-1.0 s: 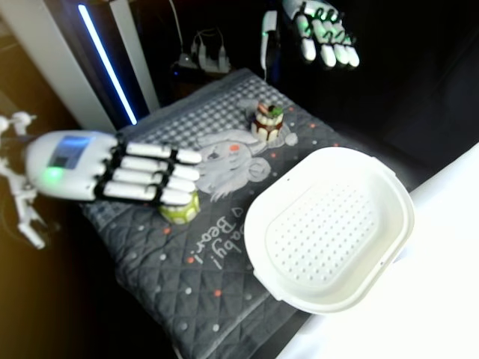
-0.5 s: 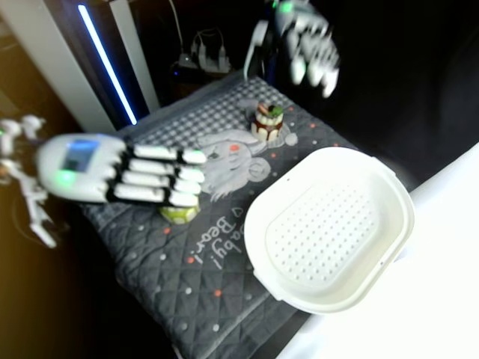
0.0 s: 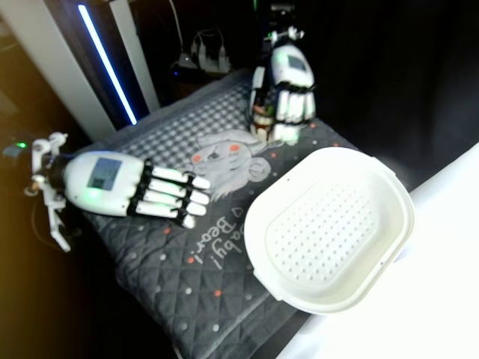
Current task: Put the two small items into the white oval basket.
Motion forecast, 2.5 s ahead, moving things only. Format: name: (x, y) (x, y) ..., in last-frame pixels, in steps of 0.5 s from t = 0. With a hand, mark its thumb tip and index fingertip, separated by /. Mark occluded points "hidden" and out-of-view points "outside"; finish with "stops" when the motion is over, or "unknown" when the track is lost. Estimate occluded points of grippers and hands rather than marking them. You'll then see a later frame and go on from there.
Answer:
green and white toy cake: hidden hidden (200, 182) hidden (292, 242) (336, 239)
brown and cream toy cake: (267, 123) (278, 97) (299, 85) (348, 137) (345, 197) (370, 203)
left robot hand: (166, 197)/(210, 184) (178, 183)/(211, 172) (205, 175)/(230, 168) (276, 189)/(308, 189) (268, 192)/(325, 188) (217, 159)/(281, 135)
right robot hand: (251, 118)/(278, 140) (261, 97)/(285, 114) (279, 92)/(304, 103) (318, 141)/(362, 154) (302, 158)/(382, 185) (290, 111)/(381, 111)

